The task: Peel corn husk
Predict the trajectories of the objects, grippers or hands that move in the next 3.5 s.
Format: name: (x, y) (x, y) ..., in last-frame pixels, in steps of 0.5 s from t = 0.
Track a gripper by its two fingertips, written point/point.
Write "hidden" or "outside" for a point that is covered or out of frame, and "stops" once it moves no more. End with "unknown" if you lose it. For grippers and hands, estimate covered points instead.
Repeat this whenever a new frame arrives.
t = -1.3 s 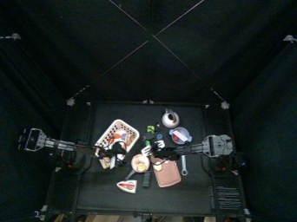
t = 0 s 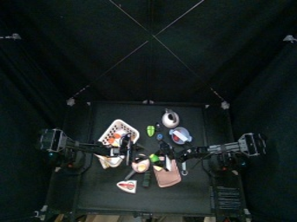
toy corn cob with green husk: (154, 158) (155, 155) (155, 153) (156, 153) (157, 153) (159, 152) (162, 152) (163, 152)
green corn husk leaf: (154, 159) (155, 156) (155, 154) (155, 154) (155, 154) (155, 155) (150, 157) (143, 161)
left gripper: (143, 148)/(142, 157) (150, 152)/(149, 160) (152, 152)/(152, 159) (153, 153)/(153, 158) (154, 155)/(154, 157) (154, 155)/(153, 157) (151, 154)/(150, 157) (147, 152)/(146, 157)
right gripper: (153, 162)/(157, 156) (154, 159)/(157, 153) (155, 157)/(158, 151) (156, 157)/(158, 151) (157, 156)/(159, 150) (158, 156)/(160, 150) (159, 155)/(161, 149) (161, 156)/(162, 149)

